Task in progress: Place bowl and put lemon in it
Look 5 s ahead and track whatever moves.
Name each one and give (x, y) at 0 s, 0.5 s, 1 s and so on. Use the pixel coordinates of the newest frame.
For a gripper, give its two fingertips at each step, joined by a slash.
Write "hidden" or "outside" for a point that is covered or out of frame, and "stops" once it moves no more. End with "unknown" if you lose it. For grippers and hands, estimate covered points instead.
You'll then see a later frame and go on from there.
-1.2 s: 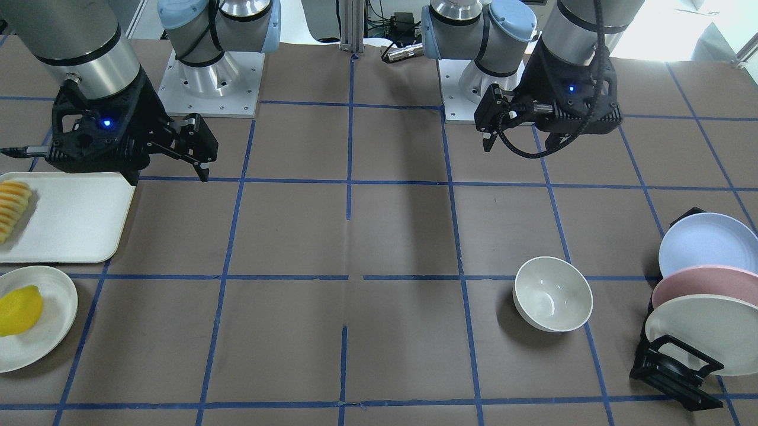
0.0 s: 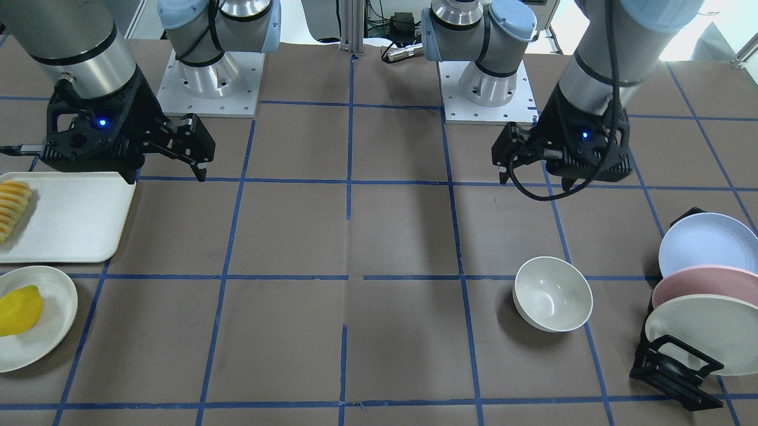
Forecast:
white bowl: (553, 295) (553, 295) (553, 295) (553, 295) (547, 291) (485, 289) (384, 274) (347, 270) stops
yellow lemon: (18, 310) (18, 310) (18, 310) (18, 310) (18, 310) (18, 310) (18, 310) (20, 309) (59, 310) (175, 314) (260, 305)
robot's left gripper: (562, 186)/(506, 181) (600, 266)/(551, 261) (598, 296)/(553, 290) (598, 295)/(560, 292) (574, 296)/(569, 295) (532, 296)/(532, 296) (409, 279)/(409, 279) (377, 271)/(377, 271) (415, 281)/(386, 280) (491, 246)/(439, 238) (549, 181)/(491, 173)
robot's right gripper: (203, 176)/(139, 178) (200, 179)/(136, 181) (120, 199)/(57, 193) (16, 240)/outside (7, 307)/outside (26, 317)/outside (32, 312)/(2, 308) (20, 310)/outside (63, 312)/(27, 312) (189, 309)/(153, 313) (287, 296)/(253, 296)

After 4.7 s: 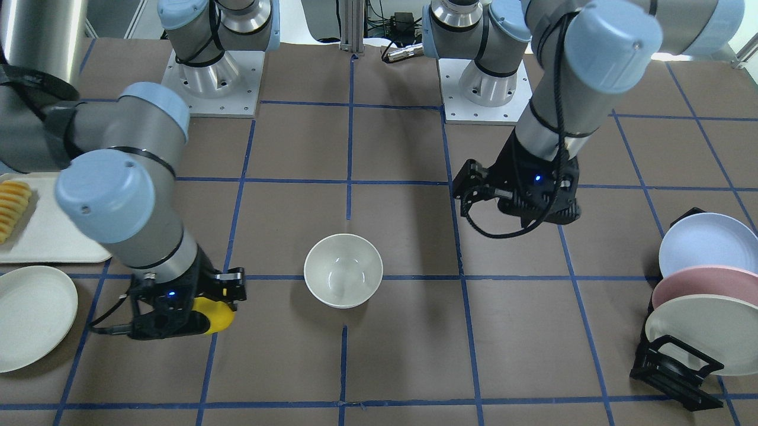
yellow lemon: (211, 315) (283, 301) (322, 288) (342, 276) stops
robot's left gripper: (515, 226)/(461, 217) (553, 170)/(495, 163) (552, 164)/(494, 157) (551, 162)/(493, 155) (558, 157)/(502, 155) (559, 156)/(502, 153) (558, 154)/(502, 152) (565, 158)/(507, 157) stops
robot's right gripper: (228, 304)/(192, 308) (307, 295)/(274, 294) (344, 276)/(313, 279) (353, 267)/(324, 270) (360, 268)/(331, 271) (367, 265)/(323, 270) (335, 255)/(283, 257) (244, 174)/(187, 168) (229, 146)/(172, 141) stops

